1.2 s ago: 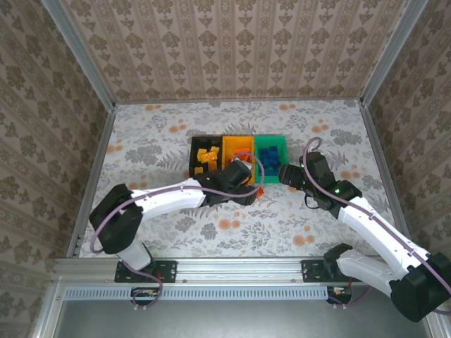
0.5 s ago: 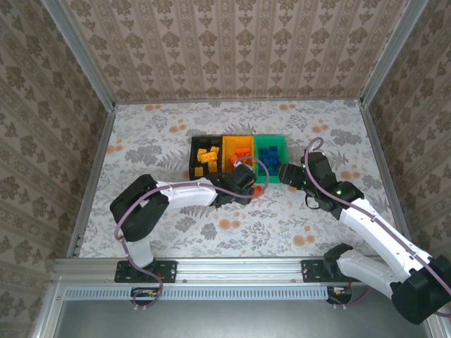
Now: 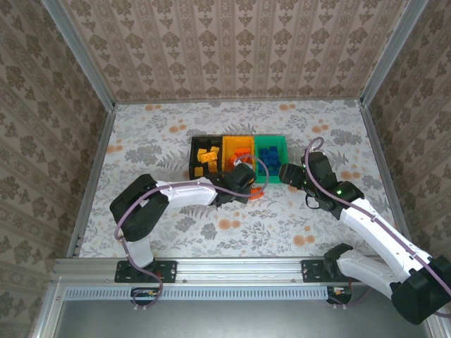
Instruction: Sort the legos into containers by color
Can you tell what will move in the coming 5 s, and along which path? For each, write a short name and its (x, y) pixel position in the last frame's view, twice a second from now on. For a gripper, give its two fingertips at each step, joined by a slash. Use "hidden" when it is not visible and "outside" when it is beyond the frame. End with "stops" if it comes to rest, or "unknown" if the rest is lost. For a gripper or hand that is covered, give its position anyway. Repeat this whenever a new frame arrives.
orange lego brick: (255, 194) (255, 194) (255, 194) (255, 194) (255, 194) (255, 194) hidden hidden hidden hidden (239, 152)
robot's left gripper: (240, 188)/(245, 190) (237, 163)/(243, 165) (240, 148)/(248, 149) (234, 139)/(258, 143) (199, 168)/(223, 175) (189, 176)/(214, 181) (187, 181)/(212, 185) (182, 191)/(207, 193) (174, 195)/(199, 195) (169, 193)/(195, 192) (140, 170)/(166, 163)
robot's right gripper: (285, 170)/(305, 175) (286, 169)/(305, 175) (286, 170)/(305, 175) (281, 175)/(300, 180) (248, 189)/(268, 192) (248, 189)/(266, 193) (261, 193)/(269, 196) (264, 186)/(271, 187) (240, 154)/(247, 154) (241, 142)/(262, 143) (277, 160)/(304, 164)

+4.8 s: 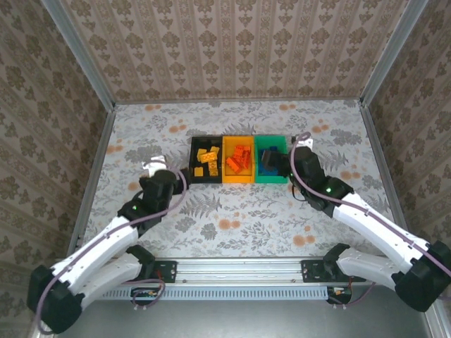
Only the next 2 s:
robot's left gripper: (155, 175)/(181, 170) (118, 166)/(143, 158) (129, 163)/(153, 160) stops
robot's right gripper: (269, 152)/(295, 156) (292, 160)/(318, 167) (316, 157)/(343, 164) (308, 160)/(333, 163) (305, 155)/(329, 156)

